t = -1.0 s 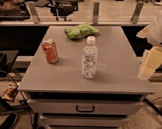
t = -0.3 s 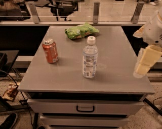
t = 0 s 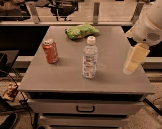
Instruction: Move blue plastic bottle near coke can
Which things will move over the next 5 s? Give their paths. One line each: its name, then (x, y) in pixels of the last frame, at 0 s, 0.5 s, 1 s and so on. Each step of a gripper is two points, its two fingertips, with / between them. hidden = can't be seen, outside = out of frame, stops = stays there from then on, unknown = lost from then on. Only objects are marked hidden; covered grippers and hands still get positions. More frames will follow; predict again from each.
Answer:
clear plastic water bottle: (90, 59) (90, 59) (90, 59) (90, 59) (90, 59) (84, 53) (75, 45) (67, 44) (64, 46) (63, 48) (63, 49)
robot gripper: (127, 72)/(126, 62) (113, 68)/(112, 58) (99, 67)/(99, 58) (92, 69)/(92, 59) (87, 65)/(88, 59) (82, 58)/(83, 53) (72, 50)/(73, 45) (64, 48)/(66, 43) (60, 50)/(62, 44) (60, 53)/(62, 46) (62, 57)/(63, 43)

